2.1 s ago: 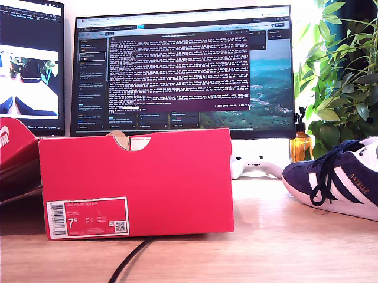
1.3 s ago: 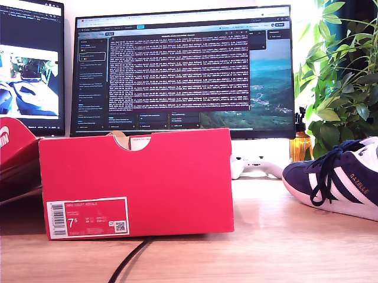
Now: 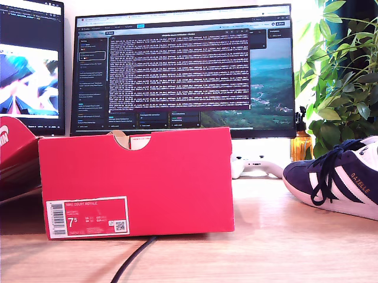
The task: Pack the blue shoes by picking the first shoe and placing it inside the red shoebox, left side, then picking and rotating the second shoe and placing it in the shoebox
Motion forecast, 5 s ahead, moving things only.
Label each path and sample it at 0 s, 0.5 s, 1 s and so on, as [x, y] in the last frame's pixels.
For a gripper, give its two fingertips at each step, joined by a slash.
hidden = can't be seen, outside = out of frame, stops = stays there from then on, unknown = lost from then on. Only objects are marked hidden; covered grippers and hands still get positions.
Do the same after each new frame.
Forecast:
navy sneaker with white stripes: [339, 183] [339, 183] [339, 183] [339, 183] [339, 183] [339, 182] [317, 156] [231, 83] [189, 79] [155, 113] [135, 148]
right gripper: outside outside outside [371, 136]/[377, 147] [364, 166]/[377, 179] [361, 172]/[375, 184] [314, 148]/[339, 162] [204, 75]/[242, 93] [161, 69]/[200, 90] [130, 105]/[168, 124] [115, 132]/[151, 153]

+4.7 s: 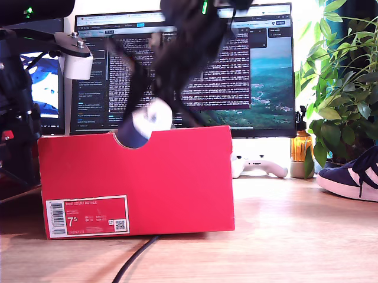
navy sneaker with white stripes: [141, 136] [131, 157] [118, 184] stops
navy sneaker with white stripes: [356, 176] [356, 176] [356, 176] [356, 176] [356, 176] [356, 176] [356, 176] [356, 176] [356, 176] [357, 177] [352, 165]
left gripper: [34, 187]/[35, 183] [34, 187]/[35, 183] [34, 187]/[35, 183] [34, 188]/[36, 184] [34, 188]/[36, 184] [36, 189]/[38, 185] [38, 190]/[40, 186] stops
right gripper: [118, 129]/[155, 146] [112, 133]/[147, 158] [107, 133]/[131, 146] [180, 102]/[205, 120] [250, 72]/[276, 94] outside outside outside outside outside outside

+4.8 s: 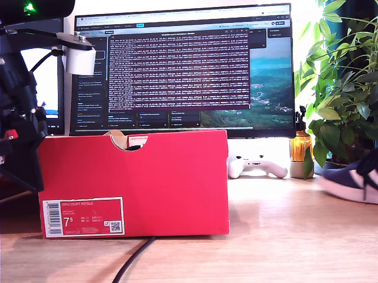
navy sneaker with white stripes: [358, 179] [344, 148] [321, 101] [267, 11] [219, 10] [185, 53] [183, 94] [183, 131] [192, 146] [190, 153] hidden
right gripper: outside outside outside [298, 9]/[307, 15] outside [194, 47]/[201, 51] [192, 90]/[198, 93] [191, 126]/[197, 129] [195, 136]/[201, 138] [190, 138]/[197, 140] [185, 120]/[190, 121]

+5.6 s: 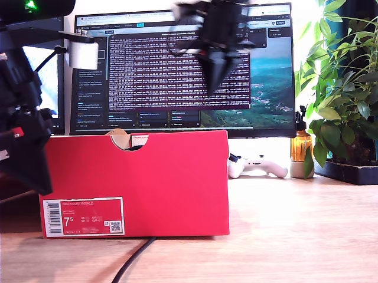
left gripper: [47, 195]/[51, 191] [9, 178]/[14, 175] [20, 88]/[24, 85] [20, 86]/[24, 82] [19, 83]/[23, 80] [19, 81]/[22, 77] outside outside outside outside outside
right gripper: [209, 94]/[213, 94] [247, 103]/[250, 103] [269, 93]/[273, 93] [302, 98]/[305, 98] [334, 103]/[338, 103] [366, 107]/[370, 107] outside outside outside outside outside

